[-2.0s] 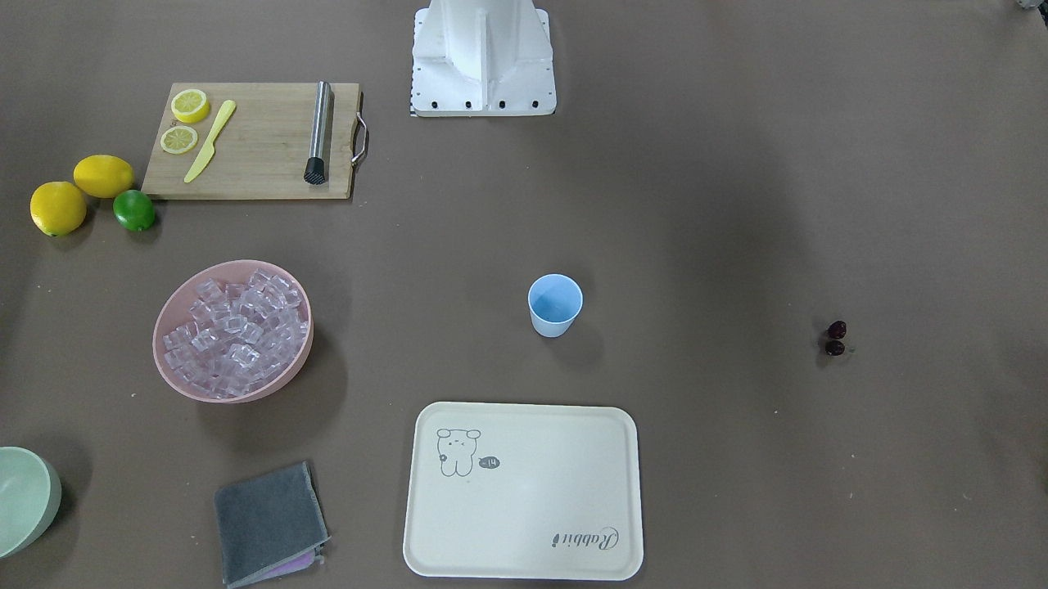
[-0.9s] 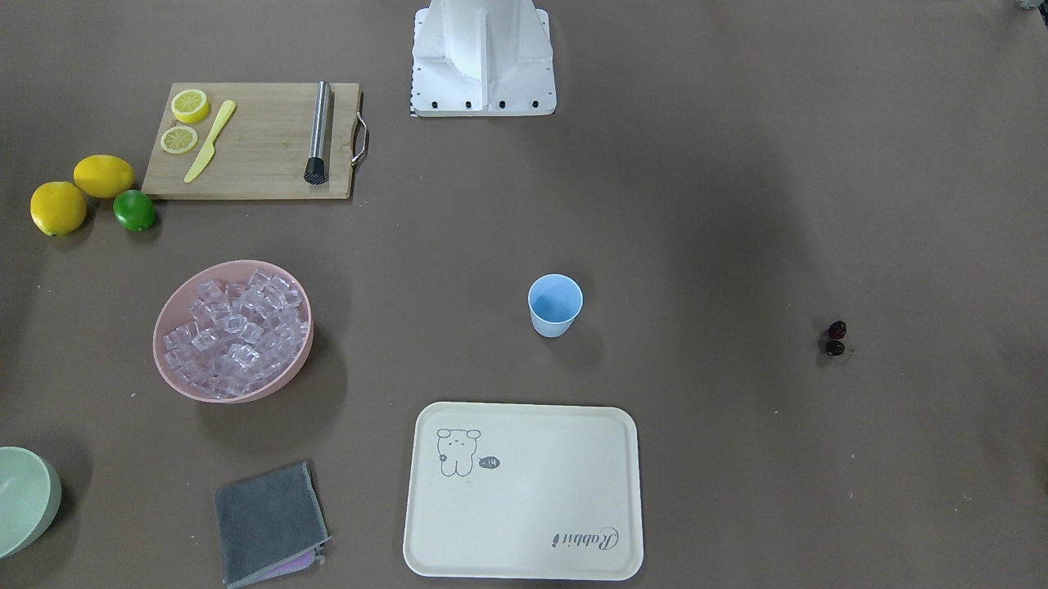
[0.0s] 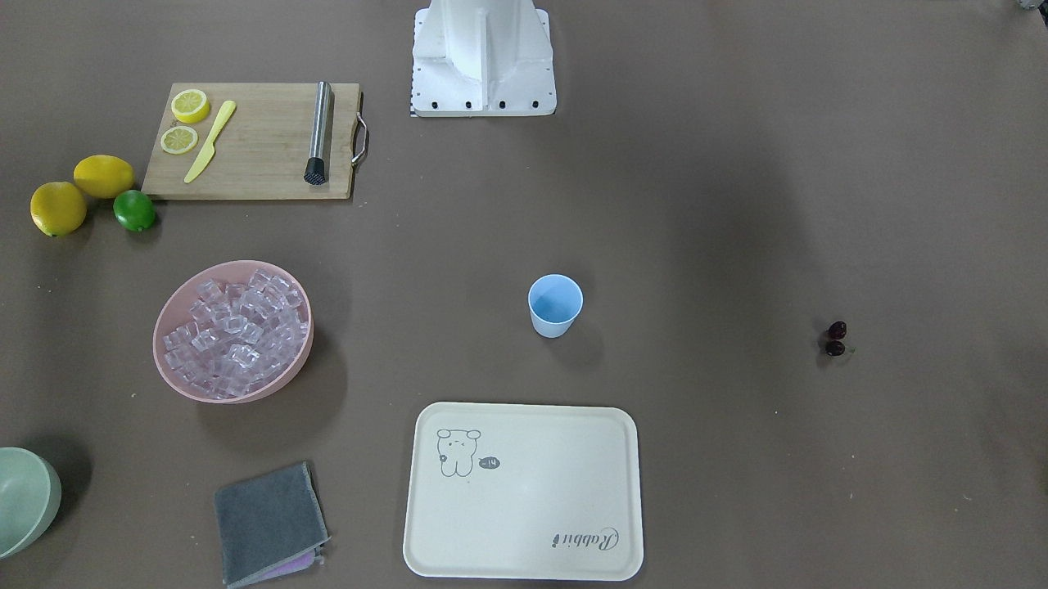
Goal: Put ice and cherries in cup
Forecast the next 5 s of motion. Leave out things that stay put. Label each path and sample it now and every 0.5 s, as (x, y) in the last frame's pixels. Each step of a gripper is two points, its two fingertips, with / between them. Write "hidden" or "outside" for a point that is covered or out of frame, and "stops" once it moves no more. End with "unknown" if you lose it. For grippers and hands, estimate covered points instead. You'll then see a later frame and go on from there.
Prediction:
clear ice cube: (234, 326) (234, 326) (234, 326) (234, 326) (234, 326) (234, 326) (234, 326) (233, 329) (231, 331) (300, 327) (416, 319)
robot's right gripper: outside (168, 298)/(98, 327) (252, 319)/(188, 344) (268, 323)/(207, 346) (270, 328)/(216, 348) (273, 328)/(222, 347) (271, 330)/(224, 347) (266, 332)/(229, 346) (258, 334)/(236, 342) (274, 328)/(249, 337) (420, 315)/(394, 321)

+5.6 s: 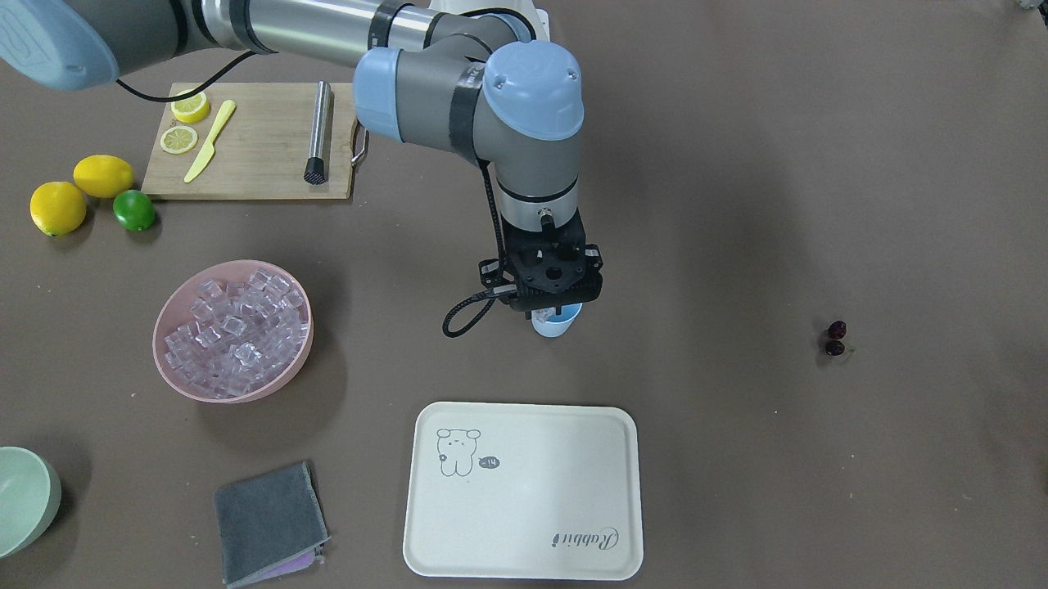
robot's right gripper: (555, 313)/(530, 317) (569, 300)/(547, 303) (575, 300)/(542, 307) (512, 308)/(443, 329) (304, 265)/(240, 305) (249, 281)/(193, 323) (230, 306)/(193, 332) (248, 321)/(215, 344) (261, 316)/(229, 339) (256, 318)/(230, 336) (253, 320)/(235, 333)

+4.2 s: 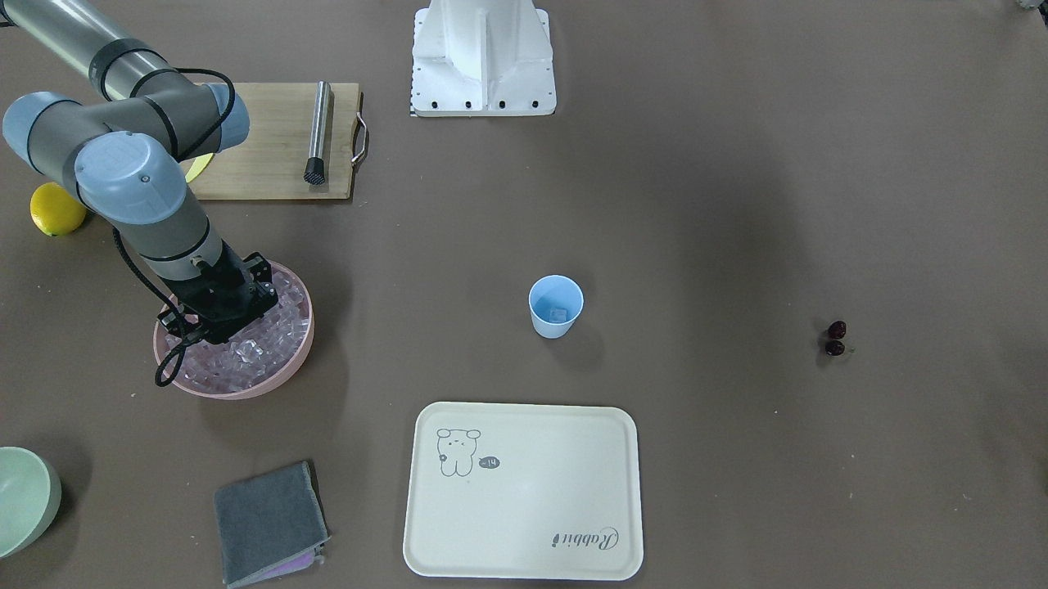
clear ice cube: (244, 329) (243, 330) hidden hidden hidden (557, 303) stops
robot's right gripper: (260, 315)/(227, 338) (255, 320)/(233, 335) (261, 312)/(242, 324) (453, 306)/(432, 314) (558, 311)/(537, 316) (571, 297)/(552, 302) (568, 295)/(519, 308) (415, 312)/(352, 338) (272, 333)/(244, 349) (260, 332)/(232, 350) (270, 333)/(242, 351)

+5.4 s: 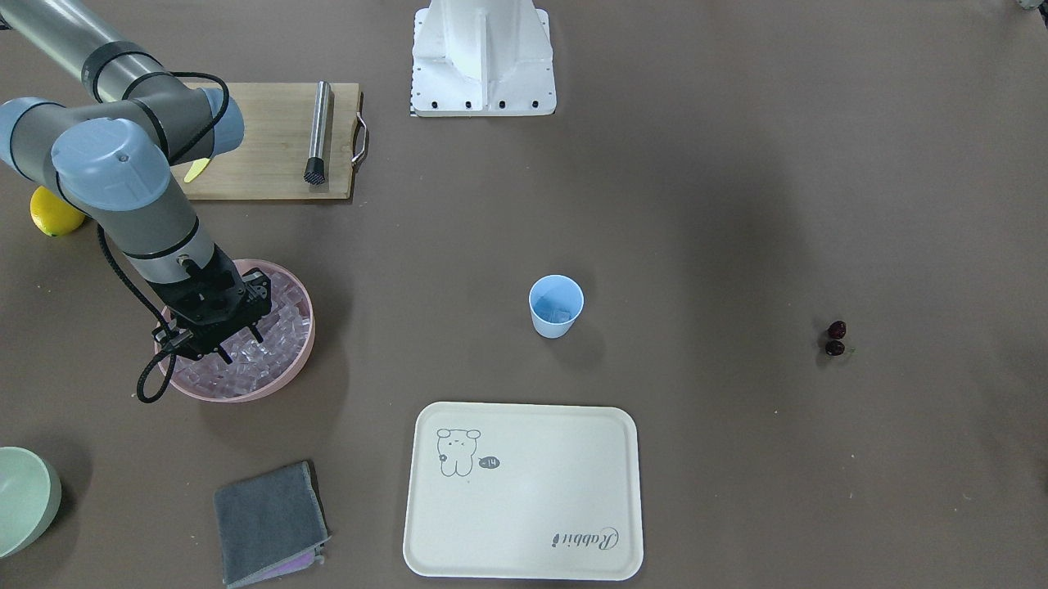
clear ice cube: (251, 352) (254, 349) (269, 343) (290, 334) (311, 325) (412, 309) (519, 293) (567, 287) (557, 292) (560, 302) (562, 306)
robot's left gripper: outside outside outside outside outside outside outside/(1036, 290) outside/(1033, 289) outside/(1031, 286) (1005, 312)/(934, 285) (893, 331)/(830, 308)
robot's right gripper: (259, 340)/(231, 359) (269, 341)/(240, 361) (268, 341)/(241, 360) (264, 344)/(248, 355) (312, 322)/(294, 333) (494, 302)/(475, 310) (577, 284)/(560, 290) (575, 293)/(558, 299) (571, 292)/(544, 302) (552, 282)/(489, 304) (244, 254)/(164, 287)

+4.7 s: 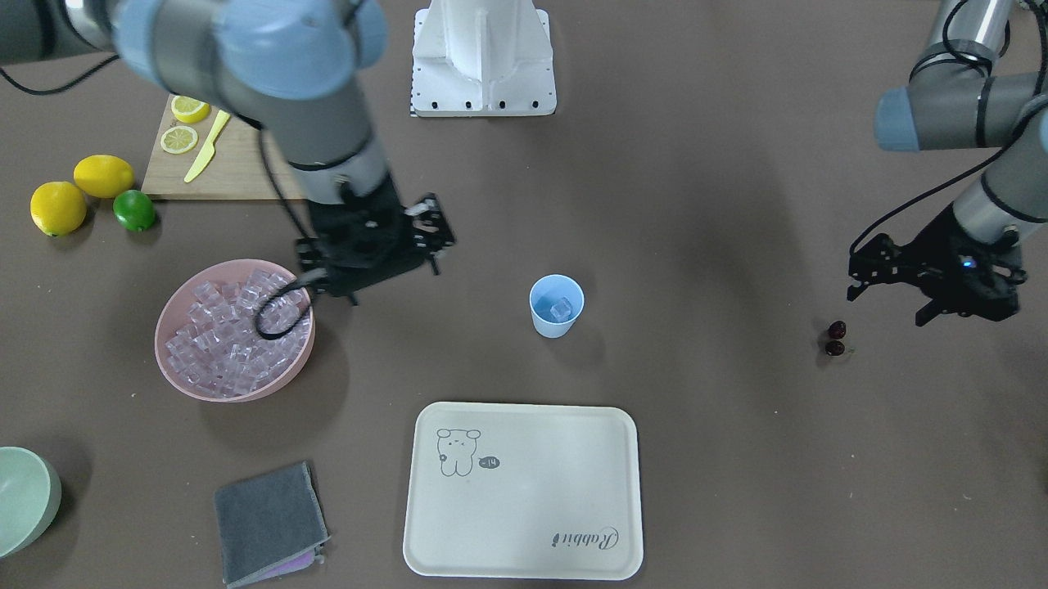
pair of dark red cherries: (835, 339) (835, 339) (835, 339) (833, 342) (828, 347) (762, 335) (663, 314) (565, 294) (555, 297) (549, 300) (544, 304)
robot's left gripper: (931, 320)/(865, 295) (888, 348)/(828, 326) (880, 357)/(824, 336) (853, 348)/(822, 338) (852, 350)/(843, 347) (796, 342)/(787, 339) (642, 314)/(633, 311) (575, 287)/(566, 284) (556, 277)/(548, 274) (582, 289)/(537, 273) (696, 307)/(636, 292)
robot's right gripper: (438, 275)/(366, 302) (62, 231)/outside outside outside outside outside outside outside outside stops

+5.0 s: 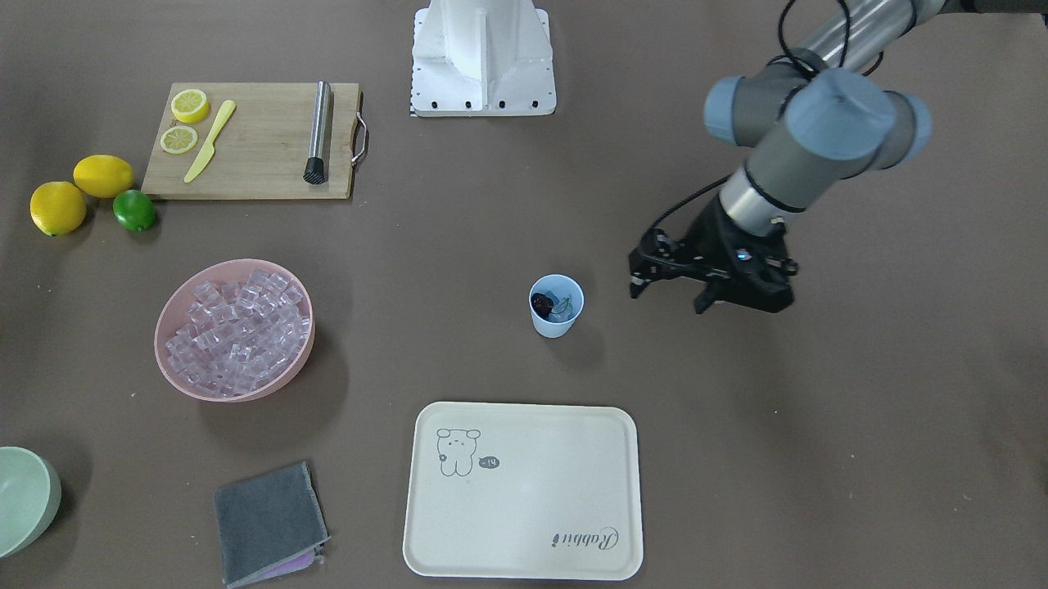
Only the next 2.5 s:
robot's left gripper: (703, 307)/(642, 292) (971, 268)/(914, 253) outside/(1016, 215) outside outside outside

